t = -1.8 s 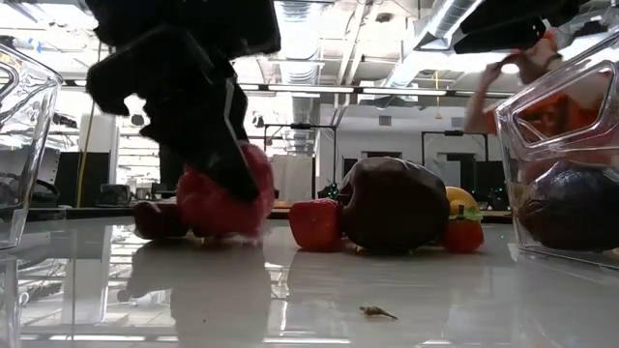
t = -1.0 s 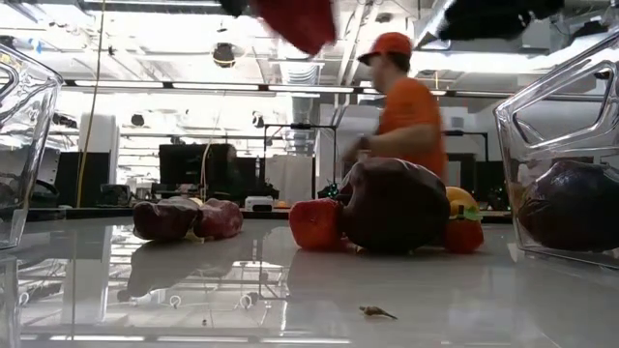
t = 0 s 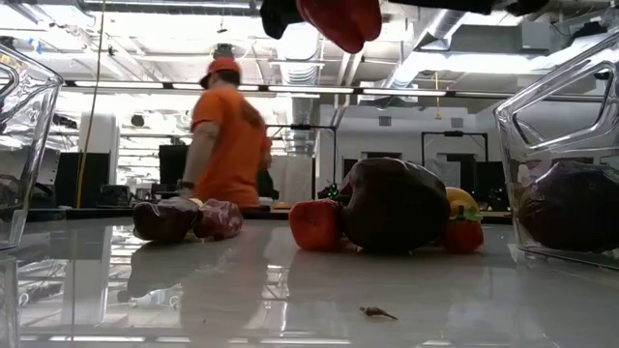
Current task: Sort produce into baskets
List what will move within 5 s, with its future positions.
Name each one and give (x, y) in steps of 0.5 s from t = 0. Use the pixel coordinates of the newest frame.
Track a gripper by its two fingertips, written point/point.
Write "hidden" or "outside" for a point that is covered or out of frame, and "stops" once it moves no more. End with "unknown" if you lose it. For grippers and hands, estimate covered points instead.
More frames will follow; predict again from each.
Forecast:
red bell pepper: (339, 14) (334, 29) (335, 26) (336, 23) (337, 23) (339, 30) (462, 28) (570, 46) (608, 134) (617, 174) (617, 174)
robot's left gripper: (354, 9)/outside (349, 28)/outside (349, 26)/outside (353, 19)/outside (353, 18)/outside (335, 23)/outside (311, 22)/outside (308, 46)/(311, 16) (290, 88)/(291, 67) (230, 148)/(221, 149) (210, 171)/(186, 177)
robot's right gripper: outside (366, 5)/outside (362, 7)/outside (354, 16)/outside (348, 23)/(335, 2) (350, 25)/(339, 9) (432, 6)/(409, 3) outside/(562, 49) outside/(604, 110) (547, 48)/(506, 89) (474, 92)/(450, 117)

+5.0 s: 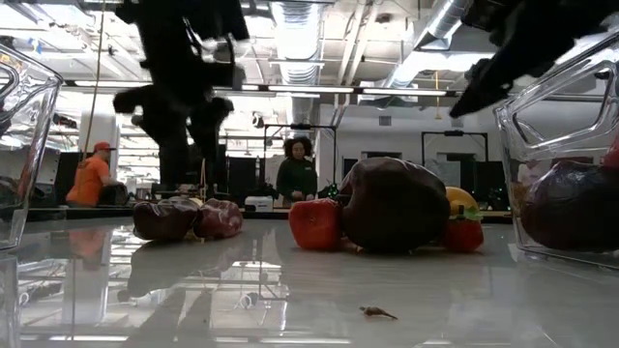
yellow corn cob: (192, 210) (192, 210) (190, 209) (186, 197) (275, 134) (365, 72) (385, 41) (431, 28) (478, 15) hidden hidden
robot's left gripper: (210, 171)/(186, 177) (201, 199)/(171, 206) (198, 210)/(170, 215) (185, 195)/(170, 198) (274, 143)/(267, 146) (354, 82)/(355, 82) (378, 47)/(381, 45) (363, 64)/(372, 61) (323, 87)/(317, 70) (296, 117)/(282, 103) (291, 117)/(274, 103)
robot's right gripper: (474, 92)/(450, 117) (451, 78)/(428, 104) (452, 89)/(429, 114) (446, 84)/(424, 111) (409, 57)/(399, 80) (378, 10)/(376, 28) (377, 14)/(377, 23) (378, 17)/(378, 25) outside outside outside

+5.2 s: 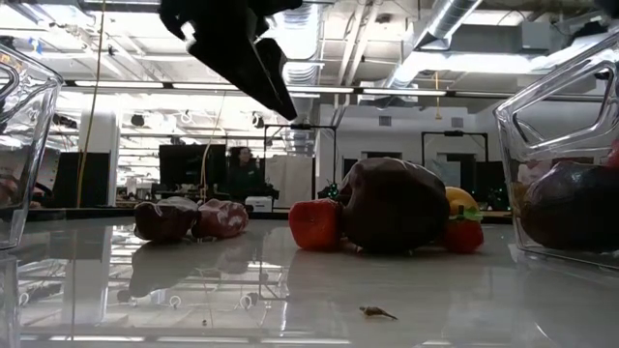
reddish sweet potato: (221, 219) (221, 219) (221, 219) (221, 219) (235, 219) (261, 204) (354, 109) (415, 40) (423, 19) (426, 10) (427, 17)
dark purple sweet potato: (165, 219) (165, 219) (165, 219) (165, 219) (143, 218) stops
robot's left gripper: (294, 118)/(280, 110) (236, 175)/(248, 169) (220, 194)/(242, 186) (219, 202)/(247, 195) (241, 221)/(257, 220) (274, 199)/(279, 198) (388, 74)/(394, 71) (422, 22)/(427, 21) (432, 1)/(436, 2) outside (408, 19)/(421, 23)
robot's right gripper: outside (525, 85)/(514, 101) (477, 73)/(475, 86) (477, 54)/(474, 61) (474, 48)/(471, 55) (475, 45)/(471, 54) (439, 3)/(443, 19) outside outside outside outside

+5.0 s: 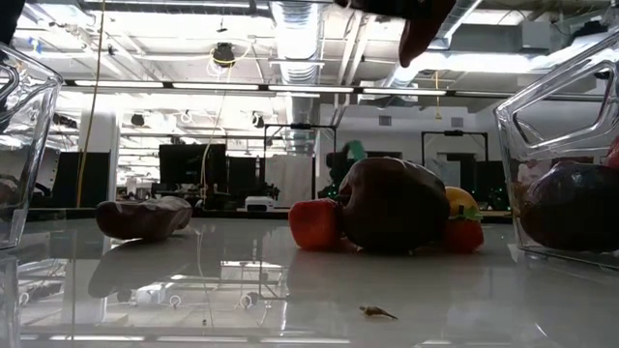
reddish sweet potato: (427, 17) (573, 8) hidden hidden hidden hidden hidden hidden hidden hidden hidden
orange carrot: (317, 224) (317, 224) (317, 224) (317, 224) (317, 224) (317, 224) (316, 224) (310, 223) (295, 221) (297, 208) (303, 173)
robot's left gripper: (408, 19)/(421, 23) (385, 39)/(388, 22) (372, 39)/(383, 17) (356, 114)/(369, 101) (328, 146)/(332, 139) (306, 163)/(312, 149) (319, 178)/(341, 173) (295, 220)/(310, 235) (275, 204)/(285, 221) (281, 229)/(289, 241) (278, 208)/(280, 215)
robot's right gripper: outside outside outside outside (597, 68)/(569, 89) (572, 65)/(551, 84) (500, 49)/(498, 65) (499, 45)/(495, 61) (502, 46)/(496, 62) (503, 41)/(496, 60) (508, 39)/(499, 61)

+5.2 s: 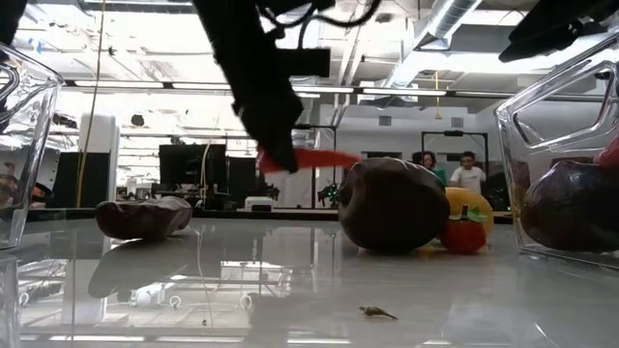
orange carrot: (305, 159) (387, 81) (414, 39) (414, 30) (426, 29) (497, 25) (563, 48) (580, 117) (566, 143) stops
robot's left gripper: (291, 160)/(295, 169) (367, 90)/(371, 97) (395, 54)/(399, 61) (402, 45)/(407, 52) (391, 42)/(400, 55) (377, 16)/(378, 25) (368, 22)/(369, 25) (355, 57)/(353, 56) (354, 69)/(349, 63) (370, 147)/(382, 145) (392, 180)/(406, 173)
robot's right gripper: (508, 39)/(498, 60) (462, 16)/(452, 29) (451, 3)/(437, 19) (437, 17)/(431, 25) (437, 16)/(432, 23) outside outside/(580, 17) outside outside/(612, 61) (542, 49)/(523, 73) (535, 53)/(516, 74)

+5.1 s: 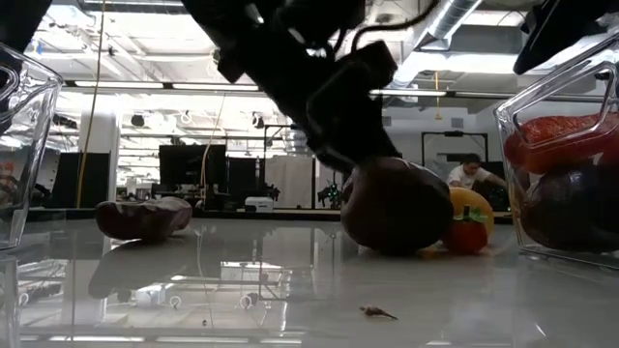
dark purple sweet potato: (143, 218) (143, 218) (143, 218) (143, 218) (143, 218) (143, 218) (143, 218) (140, 218) (125, 217) (118, 218) (110, 218)
robot's left gripper: (395, 192)/(409, 188) (385, 202)/(393, 207) (321, 75)/(311, 49) outside outside (156, 92)/(160, 64) (161, 167)/(194, 151) (150, 205)/(186, 198) (140, 230)/(170, 229) (192, 186)/(199, 171) (230, 166)/(194, 154)
robot's right gripper: (534, 52)/(515, 73) (529, 48)/(510, 69) (501, 29)/(486, 47) outside/(466, 21) outside/(463, 22) outside/(465, 20) outside/(460, 21) stops

